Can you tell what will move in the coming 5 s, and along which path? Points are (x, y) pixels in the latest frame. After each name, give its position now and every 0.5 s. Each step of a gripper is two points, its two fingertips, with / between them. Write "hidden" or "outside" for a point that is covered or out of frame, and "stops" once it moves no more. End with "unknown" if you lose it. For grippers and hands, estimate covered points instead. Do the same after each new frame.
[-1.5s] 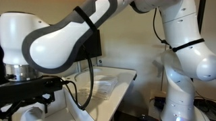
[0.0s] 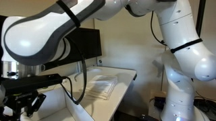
white cloth: (26, 119) (22, 110) (18, 102) (15, 87) (16, 64) (23, 53) (28, 54) (28, 58) (39, 62) (60, 67) (70, 69)
gripper: outside (18, 120)/outside (10, 81)/(7, 83) outside (3, 26)/outside (17, 22)/(14, 22) (25, 27)/(22, 27) (24, 32)/(22, 31) (36, 39)/(34, 39) (59, 47)/(57, 47) (66, 50)/(64, 50)

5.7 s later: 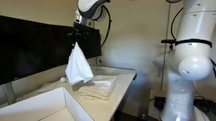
white cloth: (79, 67) (71, 68) (64, 69) (68, 70) (78, 75) (92, 80) (104, 80) (109, 79) stops
gripper: (75, 49)/(74, 49) (72, 58)/(70, 58) (63, 50)/(62, 49) (62, 47)/(60, 46) (81, 59)/(79, 58) (103, 72)/(102, 71) (122, 76)/(122, 75) (131, 75)/(126, 71) (135, 64)/(126, 60) (137, 45)/(128, 41) (129, 41)/(122, 38)

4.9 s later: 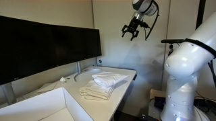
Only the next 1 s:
gripper: (130, 41)/(123, 38) (125, 40)/(118, 38) (123, 40)/(118, 38)

